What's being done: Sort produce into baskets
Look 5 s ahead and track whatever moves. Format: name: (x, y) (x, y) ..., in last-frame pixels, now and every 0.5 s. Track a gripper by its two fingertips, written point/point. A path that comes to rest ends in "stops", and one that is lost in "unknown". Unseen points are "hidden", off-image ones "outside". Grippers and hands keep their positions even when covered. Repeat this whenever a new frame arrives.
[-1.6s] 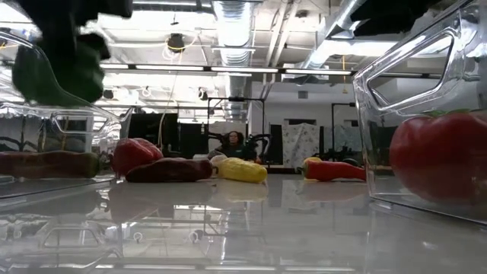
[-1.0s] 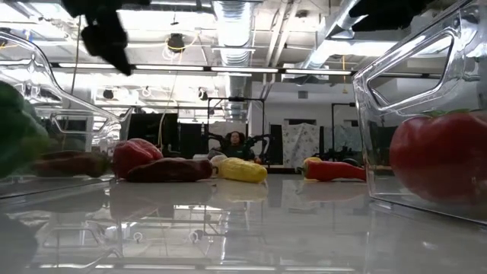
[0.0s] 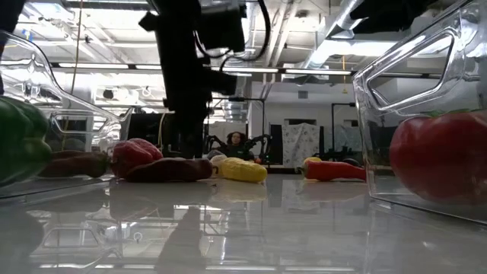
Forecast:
dark maroon long pepper: (170, 170) (170, 158) (152, 106) (108, 77) (72, 139) (59, 154) stops
robot's left gripper: (196, 151)/(199, 159) (196, 166)/(198, 172) (215, 97)/(216, 95) (125, 62)/(120, 56) (127, 71)/(120, 60) (152, 72)/(151, 63) (178, 111)/(178, 110) (206, 134)/(210, 136) (217, 144)/(224, 149) (218, 161)/(226, 167) (220, 164)/(225, 167)

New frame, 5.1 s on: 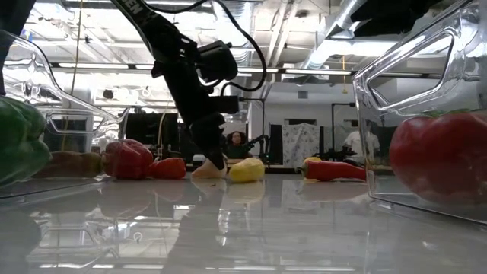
white radish: (210, 167) (156, 86) (97, 81) (57, 151) (56, 158) (55, 163) stops
yellow corn cob: (247, 170) (247, 170) (247, 170) (245, 170) (241, 169) (232, 169) (184, 130) (132, 85) (95, 78) (80, 128) (72, 158)
orange carrot: (165, 169) (165, 169) (165, 169) (165, 169) (165, 169) (165, 169) (165, 169) (165, 169) (165, 169) (165, 169) (161, 155)
robot's left gripper: (219, 165)/(222, 168) (208, 79)/(204, 67) (124, 51)/(114, 37) (150, 75)/(147, 66) (239, 124)/(251, 124) (242, 174)/(253, 177) (245, 173)/(247, 176) (197, 72)/(195, 65) (101, 108)/(89, 100) (171, 58)/(167, 48) (180, 133)/(176, 136)
robot's right gripper: (351, 19)/(354, 35) (351, 19)/(354, 35) (351, 19)/(354, 35) (350, 18)/(354, 34) (350, 19)/(354, 35) (350, 24)/(354, 39) (350, 25)/(354, 40) (351, 28)/(355, 41) (349, 27)/(354, 45) (326, 59)/(335, 68) (321, 54)/(329, 65)

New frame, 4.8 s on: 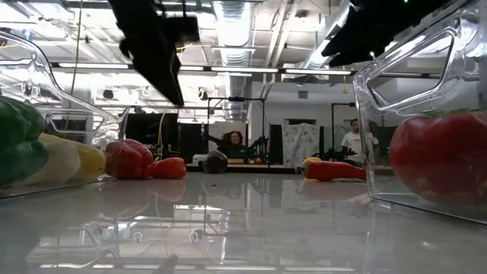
white radish: (51, 163) (51, 163) (51, 163) (51, 163) (51, 163) (51, 163) (46, 162) (37, 161) stops
orange carrot: (165, 169) (155, 135) (145, 101) (135, 68) (103, 103) (77, 131) (73, 131) (68, 130) stops
red bell pepper: (129, 159) (126, 159) (123, 159) (120, 159) (120, 159) (120, 159) (115, 158) (103, 158) (98, 158) (109, 158) (158, 160)
robot's left gripper: (182, 105)/(179, 105) (175, 163)/(169, 169) (177, 153)/(174, 155) (157, 64)/(152, 59) (124, 83)/(115, 71) (150, 116)/(155, 114) (131, 158)/(134, 158) (158, 133)/(158, 134) (112, 110)/(117, 109) (95, 136)/(92, 136) (168, 142)/(171, 146)
robot's right gripper: (321, 54)/(329, 65) (322, 54)/(329, 65) (322, 54)/(329, 65) (328, 56)/(335, 66) (327, 43)/(334, 58) (327, 42)/(334, 57) (327, 42)/(333, 56) (327, 42)/(334, 57) (329, 38)/(333, 54) (327, 33)/(332, 51) (327, 34)/(332, 51)

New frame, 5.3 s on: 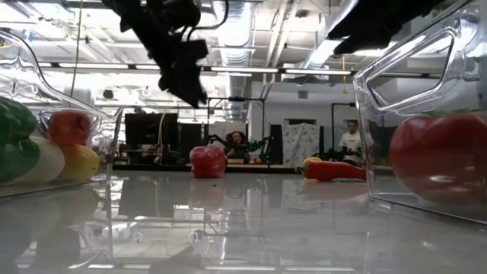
orange carrot: (68, 130) (68, 130) (68, 130) (68, 130) (68, 130) (56, 134) stops
red bell pepper: (208, 161) (208, 161) (204, 161) (182, 88) (88, 60) (45, 136) (40, 156) stops
bright red chili pepper: (335, 170) (335, 170) (335, 170) (335, 170) (335, 170) (335, 170) (335, 170) (334, 170) (326, 161) (293, 123) (277, 100)
robot's left gripper: (198, 108)/(205, 106) (213, 133)/(224, 134) (207, 159)/(216, 169) (208, 108)/(209, 102) (100, 70)/(81, 47) (101, 75)/(79, 49) (199, 77)/(198, 69) (217, 43)/(219, 31) (213, 61)/(213, 49) (235, 97)/(234, 89) (258, 91)/(262, 83)
robot's right gripper: (328, 37)/(333, 53) (327, 37)/(332, 53) (327, 37)/(332, 53) (328, 39)/(333, 54) (329, 41)/(334, 56) (329, 43)/(335, 59) (321, 129)/(328, 129) (331, 172)/(334, 167) (330, 172)/(331, 169) (286, 119)/(288, 120) (277, 99)/(278, 100)

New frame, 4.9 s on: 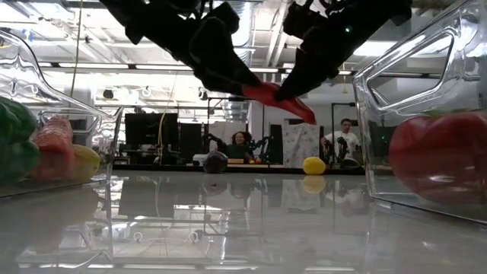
orange carrot: (52, 135) (52, 135) (52, 135) (51, 140) (49, 149) stops
bright red chili pepper: (279, 100) (270, 102) (187, 79) (111, 88) (74, 131) (67, 140) stops
dark purple eggplant: (215, 161) (215, 161) (215, 161) (215, 161) (215, 161) (215, 161) (215, 161) (213, 161) (204, 122) (191, 62) (177, 23)
robot's left gripper: (256, 95)/(260, 87) (256, 92)/(258, 88) (196, 84)/(192, 77) (77, 54)/(67, 39) (122, 65)/(115, 53) (196, 116)/(204, 120) (212, 140)/(226, 144) (205, 156)/(220, 161) (212, 151)/(220, 151) (201, 49)/(192, 20) outside
robot's right gripper: (276, 99)/(278, 101) (271, 92)/(273, 95) (275, 52)/(277, 60) (301, 43)/(304, 51) (298, 44)/(303, 52) (301, 48)/(305, 55) (302, 60)/(308, 62) (302, 59)/(308, 62) (303, 60)/(309, 63) (309, 58)/(314, 61) (309, 56)/(314, 60)

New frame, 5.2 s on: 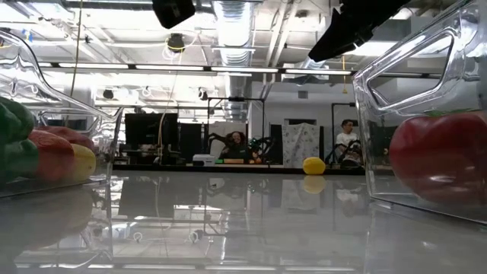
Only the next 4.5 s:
dark purple eggplant: (172, 8) (166, 7) (137, 24) (81, 58) (74, 88) (68, 115) stops
robot's left gripper: outside outside (146, 34)/(126, 22) (97, 59)/(81, 49) (134, 62)/(128, 64) (196, 72)/(200, 82) (207, 73)/(217, 68) (214, 69)/(221, 64) (213, 72)/(220, 67) (212, 74)/(218, 71)
robot's right gripper: (309, 57)/(314, 61) (309, 57)/(314, 61) (309, 57)/(314, 61) (310, 57)/(315, 62) (310, 57)/(315, 63) (297, 96)/(303, 94) (281, 130)/(293, 126) (298, 142)/(313, 140) (295, 160)/(315, 157) (301, 155)/(324, 150)

